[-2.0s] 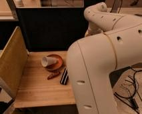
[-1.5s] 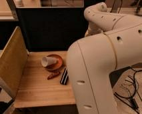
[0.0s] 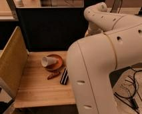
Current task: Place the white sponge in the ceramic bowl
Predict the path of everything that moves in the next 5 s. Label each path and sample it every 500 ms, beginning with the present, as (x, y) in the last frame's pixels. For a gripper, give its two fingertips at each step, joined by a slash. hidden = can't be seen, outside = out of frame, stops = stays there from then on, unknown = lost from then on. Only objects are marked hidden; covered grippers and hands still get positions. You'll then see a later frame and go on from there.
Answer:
robot gripper: (84, 45)/(98, 46) (82, 45)/(97, 46) (79, 55)/(98, 54) (75, 61)/(94, 61) (71, 68)/(89, 67) (67, 74)/(84, 73) (66, 75)/(82, 75) (67, 76)/(83, 76) (68, 76)/(84, 77) (69, 77)/(85, 78) (69, 77)/(85, 79)

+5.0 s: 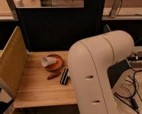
robot gripper: (69, 77)/(85, 79) (71, 77)/(83, 79) (71, 77)/(80, 78) (71, 75)/(79, 76) (69, 71)/(77, 72) (64, 65)/(72, 66) (56, 62)/(64, 63) (51, 60)/(59, 62) (50, 60)/(61, 61) (49, 59)/(63, 60) (49, 58)/(65, 59)

